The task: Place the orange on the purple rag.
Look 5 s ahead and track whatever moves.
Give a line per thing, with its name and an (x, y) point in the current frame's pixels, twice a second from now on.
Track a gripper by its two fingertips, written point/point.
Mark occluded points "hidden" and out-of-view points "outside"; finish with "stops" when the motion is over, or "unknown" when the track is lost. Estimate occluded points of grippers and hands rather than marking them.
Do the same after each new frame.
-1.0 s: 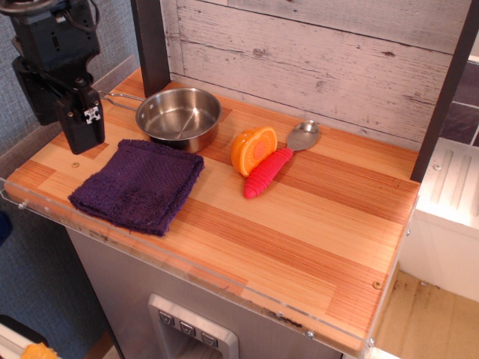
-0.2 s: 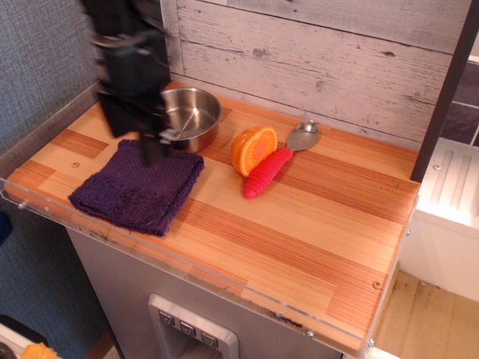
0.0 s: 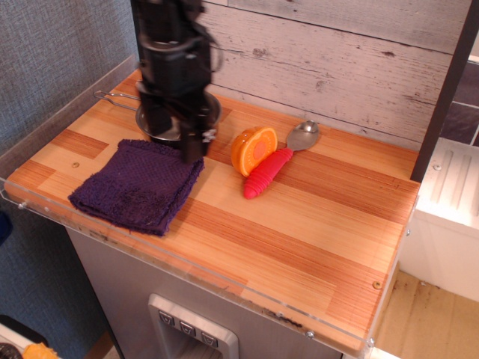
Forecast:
orange toy fruit half: (254, 150) (254, 150) (254, 150) (254, 151) (256, 153) (201, 145) (147, 138) (133, 159) (129, 173) stops
black robot gripper: (160, 132)/(194, 159) (199, 124)/(236, 148) (232, 121)/(272, 143) (232, 137)/(268, 158) (237, 143)/(261, 157) (181, 133)/(206, 149) (125, 124)/(150, 141) (113, 146)/(137, 163) (108, 151)/(137, 175) (82, 112)/(122, 138) (50, 87)/(96, 111)

